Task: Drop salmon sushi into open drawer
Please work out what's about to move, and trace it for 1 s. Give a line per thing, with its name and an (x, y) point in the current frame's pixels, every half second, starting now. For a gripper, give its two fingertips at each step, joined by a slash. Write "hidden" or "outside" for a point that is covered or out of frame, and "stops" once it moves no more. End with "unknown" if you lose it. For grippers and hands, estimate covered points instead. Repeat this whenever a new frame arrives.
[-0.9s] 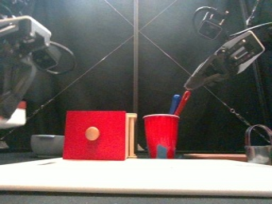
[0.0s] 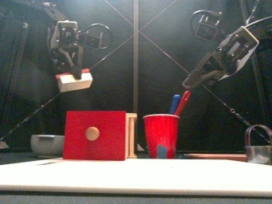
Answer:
salmon sushi toy: (74, 80) (91, 100) (99, 110)
left gripper: (78, 79)/(73, 82) (92, 102)/(89, 101) (98, 112)/(98, 110)

